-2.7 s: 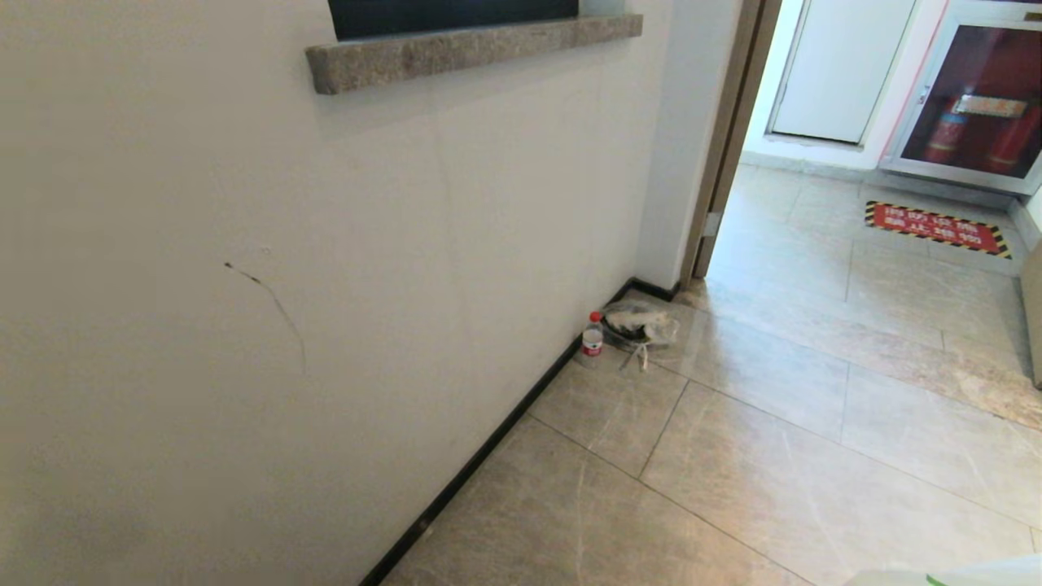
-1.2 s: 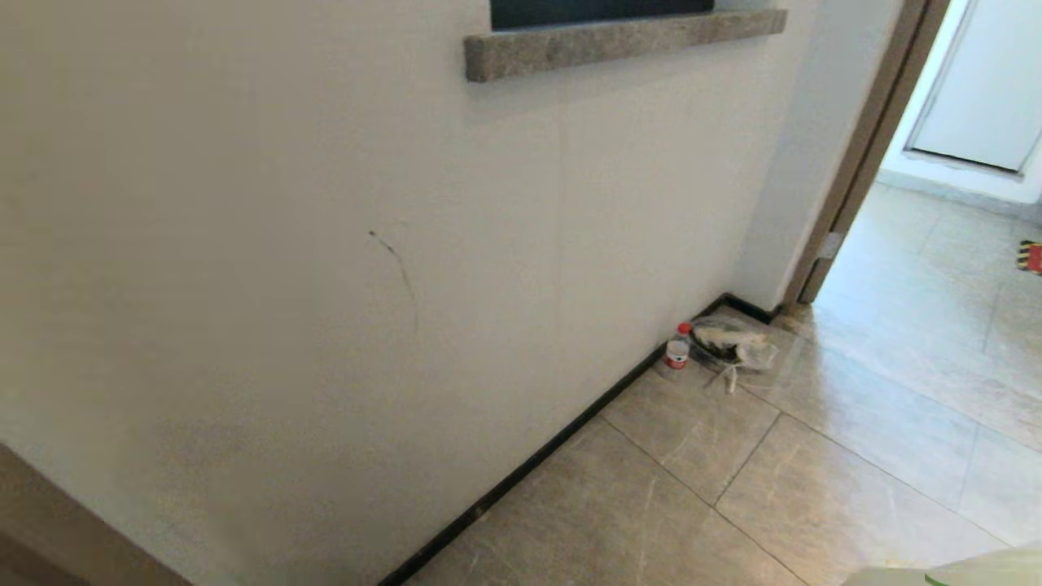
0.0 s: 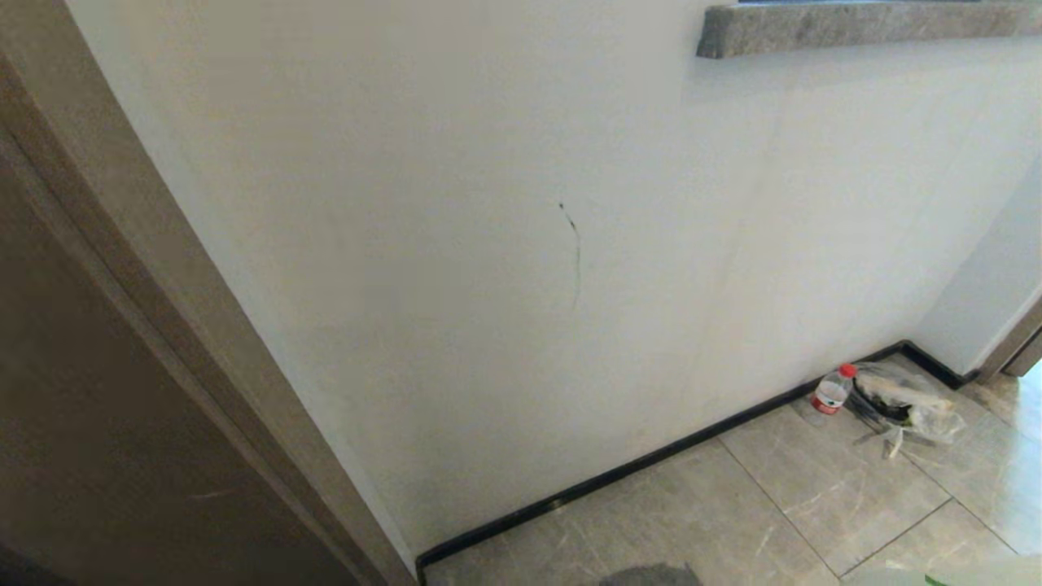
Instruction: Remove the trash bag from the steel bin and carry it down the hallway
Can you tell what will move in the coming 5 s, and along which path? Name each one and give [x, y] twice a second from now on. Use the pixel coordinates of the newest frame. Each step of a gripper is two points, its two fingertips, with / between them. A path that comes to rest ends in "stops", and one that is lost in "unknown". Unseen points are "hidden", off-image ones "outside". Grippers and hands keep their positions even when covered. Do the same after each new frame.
white plastic trash bag with green print: [951, 575] [942, 568] [935, 562] [935, 543] [936, 521] [843, 488] [749, 454] [717, 451] [685, 449] [655, 447] [665, 455]
black robot gripper: outside outside outside outside outside outside [777, 376]/[785, 370] [737, 388]/[745, 382] [697, 400]/[705, 394] [661, 413]/[670, 405] [685, 424]/[712, 407]

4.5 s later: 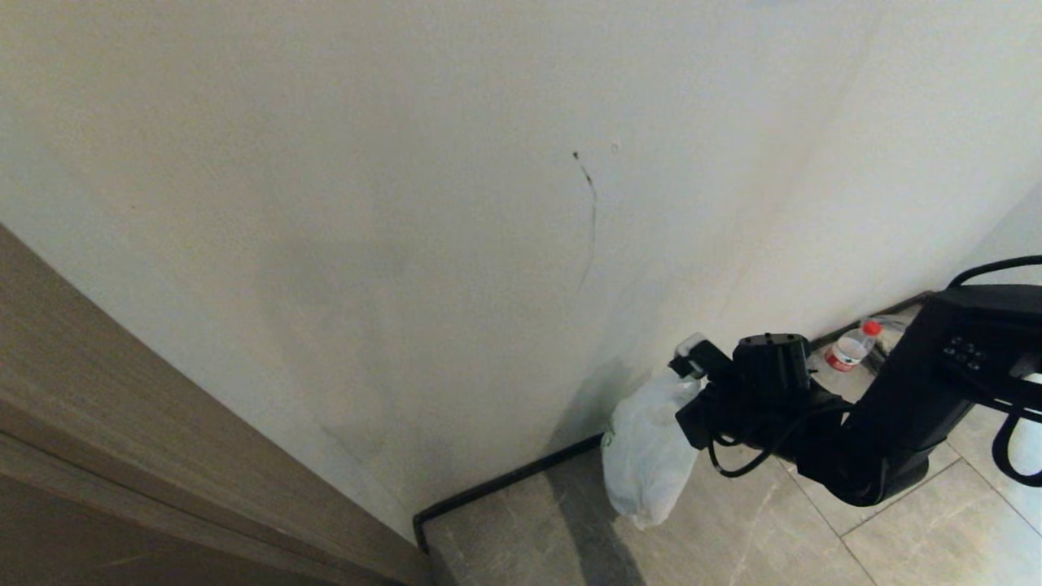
white plastic trash bag with green print: [654, 446] [664, 454] [674, 463] [684, 470] stops
black robot gripper: [659, 412]/[668, 405] [683, 423]/[710, 406] [707, 434]/[752, 408] [734, 445]/[793, 410] [801, 448]/[823, 436] outside outside outside outside outside outside

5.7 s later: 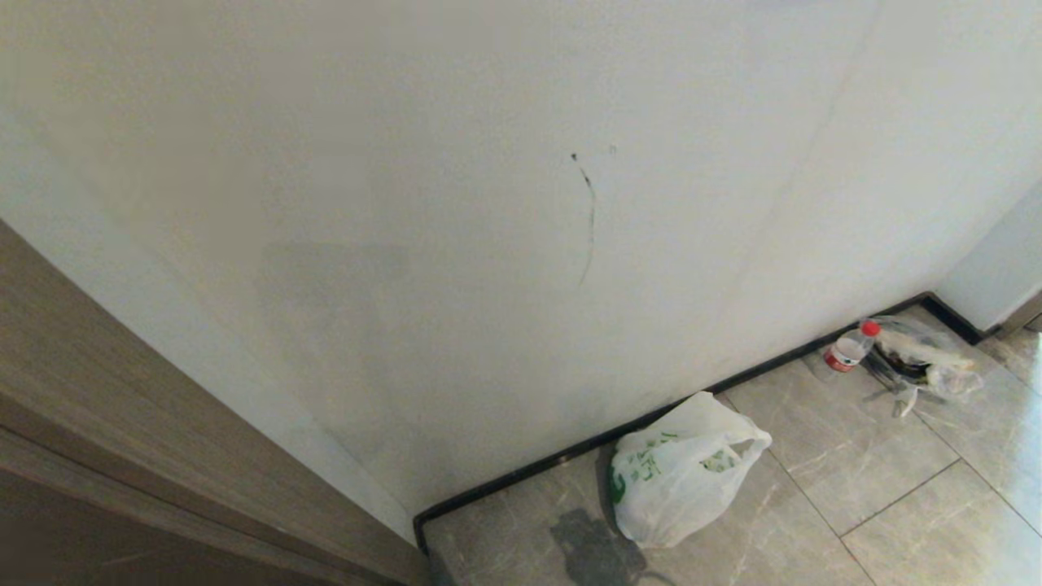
white plastic trash bag with green print: [684, 470] [684, 470] [684, 470] [684, 470] [684, 470] [684, 470] [684, 470] [684, 470] [684, 473] [680, 489] [677, 510]

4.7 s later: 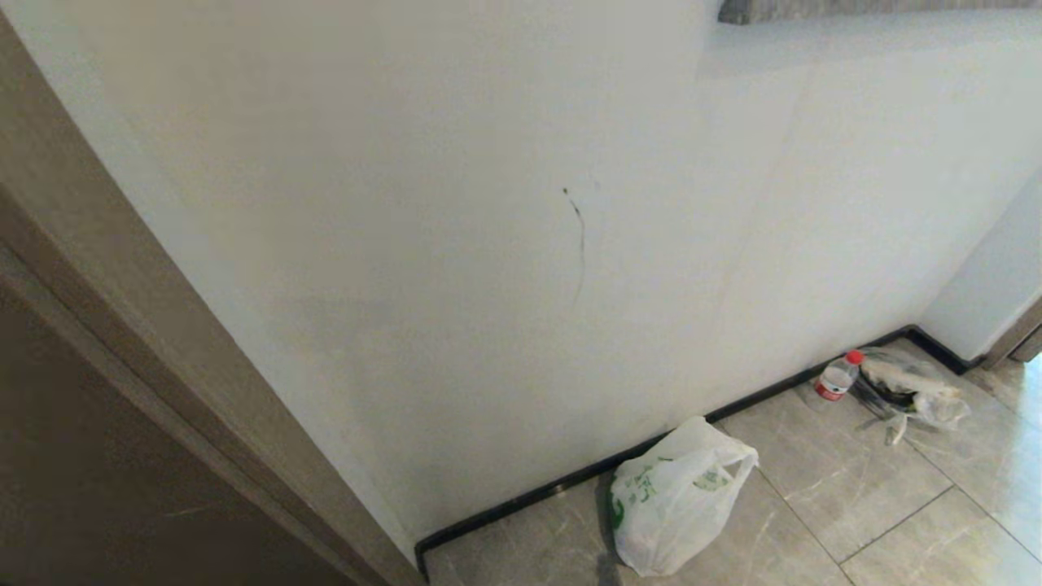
white plastic trash bag with green print: [679, 496] [677, 517] [674, 537] stops

